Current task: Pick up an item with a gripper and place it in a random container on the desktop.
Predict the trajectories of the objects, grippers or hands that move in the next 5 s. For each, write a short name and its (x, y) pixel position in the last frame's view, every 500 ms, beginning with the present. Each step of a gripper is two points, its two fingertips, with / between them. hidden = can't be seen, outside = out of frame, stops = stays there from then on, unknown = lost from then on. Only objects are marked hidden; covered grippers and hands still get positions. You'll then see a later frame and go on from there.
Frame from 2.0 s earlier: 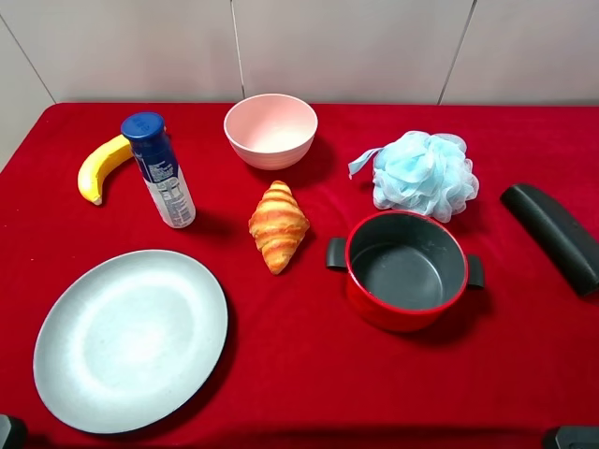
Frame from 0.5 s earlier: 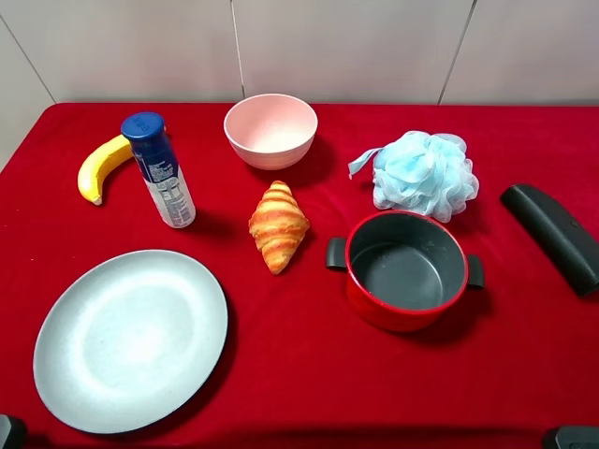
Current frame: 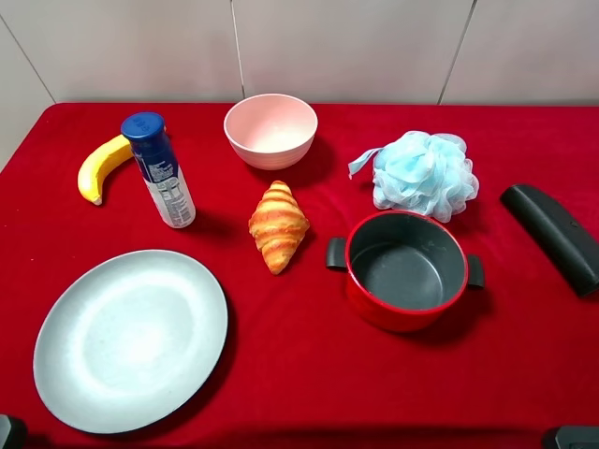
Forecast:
light blue bath pouf: (424, 175) (424, 175) (424, 175) (424, 175) (424, 175) (424, 175) (424, 175) (424, 175) (422, 175) (416, 175) (411, 174)
black robot gripper: outside outside outside outside outside (492, 101)/(565, 85) (462, 123)/(529, 106) (439, 149)/(499, 131) (428, 169)/(480, 153) (415, 184)/(462, 169) (404, 195)/(450, 179)

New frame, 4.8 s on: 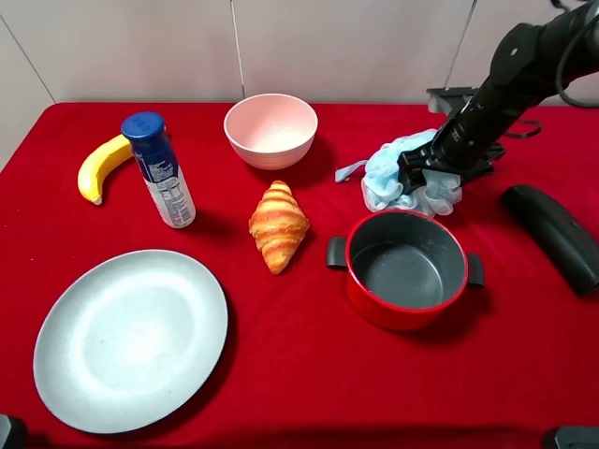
light blue bath pouf: (412, 174) (410, 173) (413, 171) (417, 167) (432, 130) (449, 87) (421, 63) (347, 80) (256, 117) (178, 182) (140, 216)
black robot gripper: (406, 194)/(452, 178) (402, 197)/(447, 181) (410, 196)/(431, 187) (416, 193)/(429, 187) (431, 159)/(443, 153) (447, 120)/(460, 113) (424, 98)/(438, 91) (357, 120)/(372, 113) (277, 186)/(292, 176) (203, 267)/(217, 256) (155, 295)/(168, 283)

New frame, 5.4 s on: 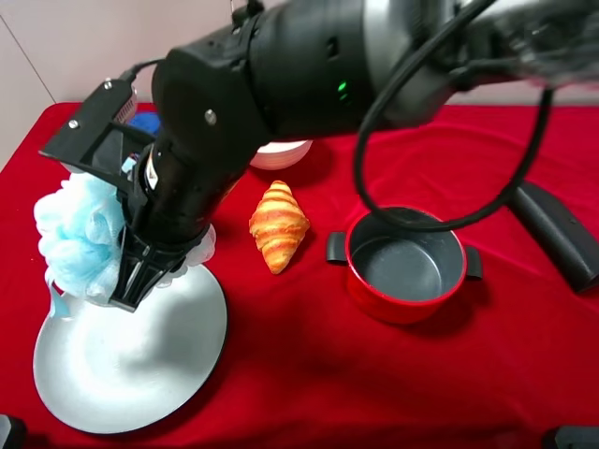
light blue bath pouf: (117, 236) (132, 262) (145, 286) (148, 294) (149, 299) (150, 304) (149, 306) (150, 304) (157, 293) (160, 288) (160, 287)
black robot gripper: (122, 306)/(135, 295) (133, 326)/(145, 314) (141, 344)/(153, 331) (141, 348)/(158, 336) (140, 349)/(165, 337) (139, 351)/(172, 339) (136, 355)/(168, 343) (153, 358)/(185, 345) (205, 358)/(238, 341) (288, 379)/(313, 356) (401, 415)/(411, 394)

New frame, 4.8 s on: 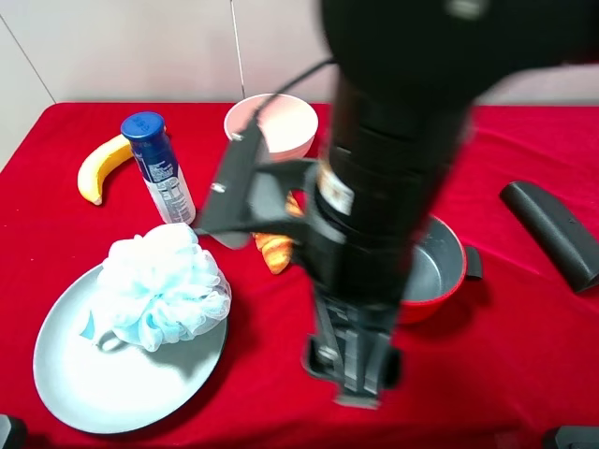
black robot gripper: (358, 403)/(374, 374) (492, 441)/(487, 437) (548, 447)/(487, 379) (543, 372)/(513, 332) outside outside outside outside outside outside outside

